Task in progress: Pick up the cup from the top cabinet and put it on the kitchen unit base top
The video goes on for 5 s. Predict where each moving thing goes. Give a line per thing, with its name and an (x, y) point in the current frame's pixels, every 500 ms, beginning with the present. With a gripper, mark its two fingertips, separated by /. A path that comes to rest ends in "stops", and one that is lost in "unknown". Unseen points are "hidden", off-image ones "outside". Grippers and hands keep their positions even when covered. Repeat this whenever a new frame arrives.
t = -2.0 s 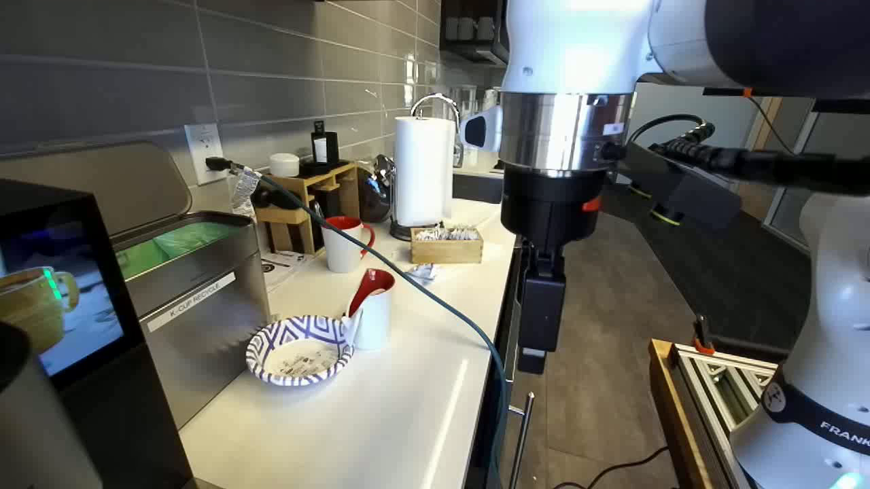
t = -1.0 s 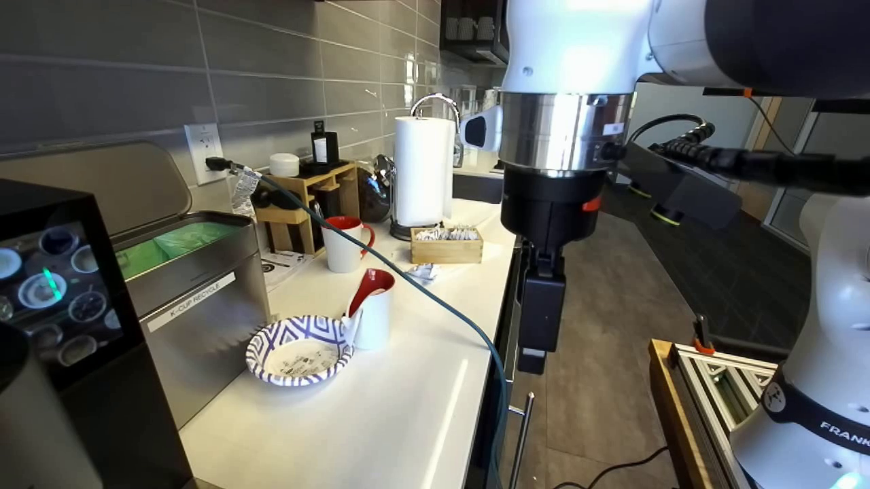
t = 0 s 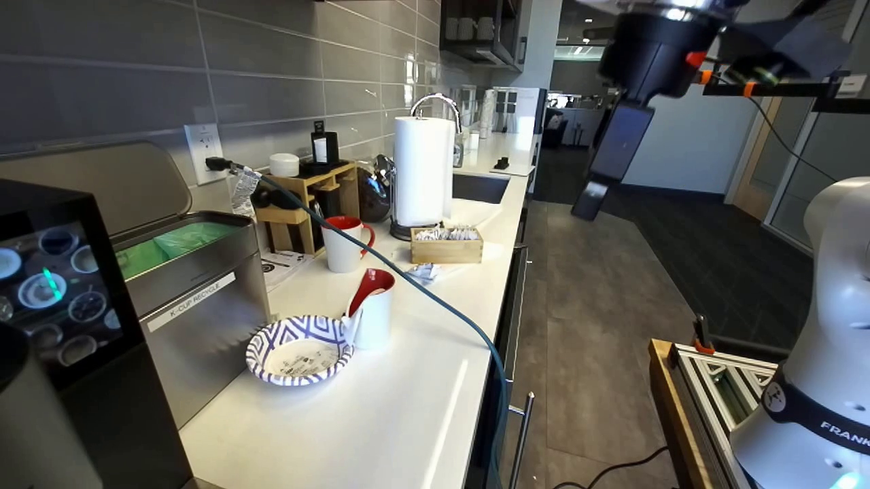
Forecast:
gripper: (584, 191)/(580, 217) (665, 65)/(648, 51) outside outside outside outside outside outside outside outside outside

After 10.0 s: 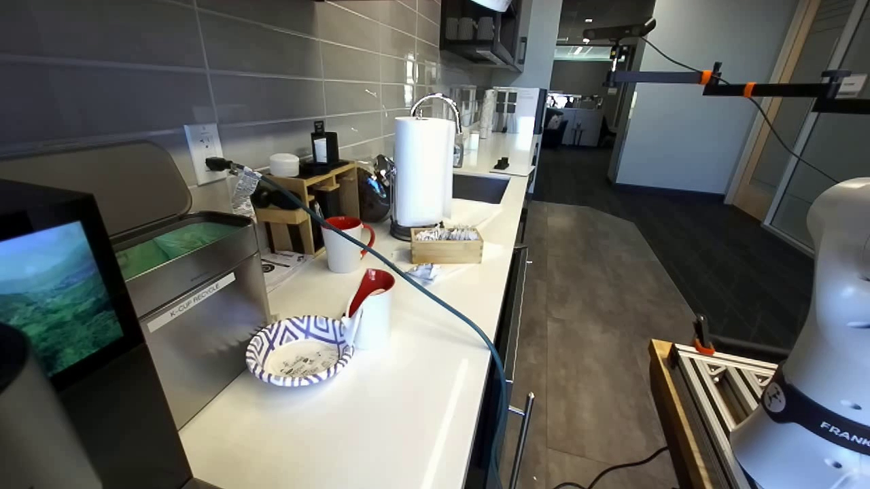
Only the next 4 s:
patterned white paper cup: (495, 1) (525, 44) (545, 120) (542, 144) (494, 243) (478, 357) (453, 401) (438, 420) (431, 425)
yellow pencil: hidden hidden (571, 65) hidden (473, 242) (471, 323) (437, 372) (415, 401) (405, 414)
gripper: outside (531, 22)/(531, 22) (545, 109)/(546, 109) (560, 127)/(561, 128) (488, 214)/(488, 215) (484, 330)/(484, 332) (460, 375)/(460, 377) (428, 375)/(427, 392) (416, 343)/(409, 390)

